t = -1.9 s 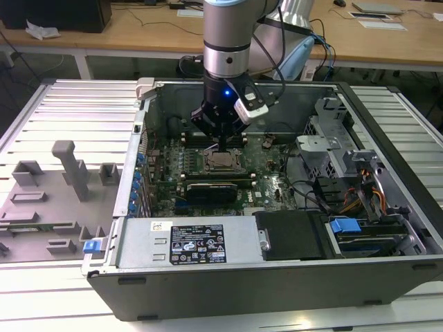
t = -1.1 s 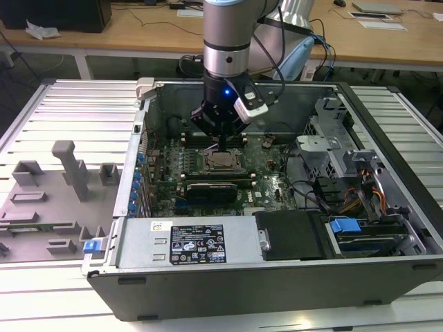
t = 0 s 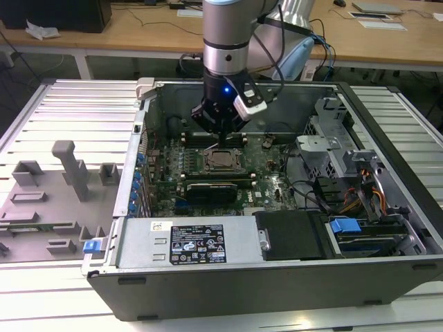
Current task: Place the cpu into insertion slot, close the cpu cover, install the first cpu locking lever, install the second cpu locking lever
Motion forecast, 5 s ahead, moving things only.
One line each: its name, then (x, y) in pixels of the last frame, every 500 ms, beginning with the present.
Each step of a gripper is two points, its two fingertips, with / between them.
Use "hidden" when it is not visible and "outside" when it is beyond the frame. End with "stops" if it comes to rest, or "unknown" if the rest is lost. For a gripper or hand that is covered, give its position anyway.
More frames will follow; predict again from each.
gripper: (222, 147)/(222, 147) (224, 144)/(223, 144) (224, 139)/(224, 139) (225, 140)/(225, 140) (225, 138)/(225, 138) (224, 140)/(224, 140) (224, 141)/(224, 141) (226, 142)/(226, 142) (226, 143)/(226, 143) stops

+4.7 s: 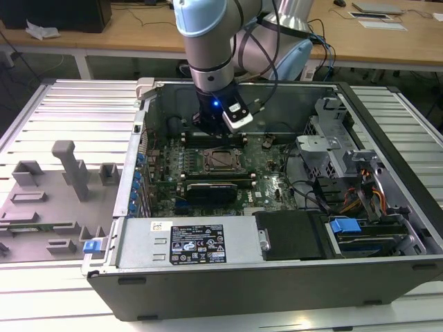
gripper: (227, 144)/(226, 144) (227, 146)/(227, 146) (227, 148)/(227, 148) (227, 145)/(227, 145) (228, 143)/(228, 143) (228, 143)/(228, 143) (223, 144)/(223, 144) (221, 147)/(221, 147) (221, 155)/(220, 155) (222, 157)/(222, 157) (225, 155)/(225, 155)

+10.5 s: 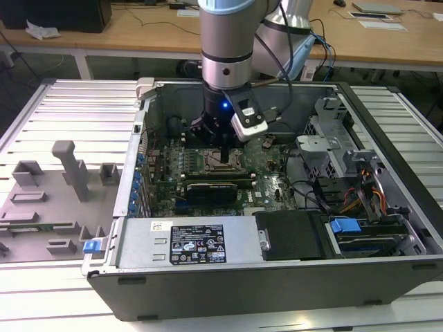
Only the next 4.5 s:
gripper: (225, 161)/(225, 161) (224, 161)/(223, 161) (220, 161)/(219, 161) (217, 165)/(217, 165) (213, 164)/(213, 164) (211, 167)/(211, 167) (205, 170)/(205, 170) (202, 172)/(202, 172) (201, 172)/(201, 172) (201, 166)/(201, 166)

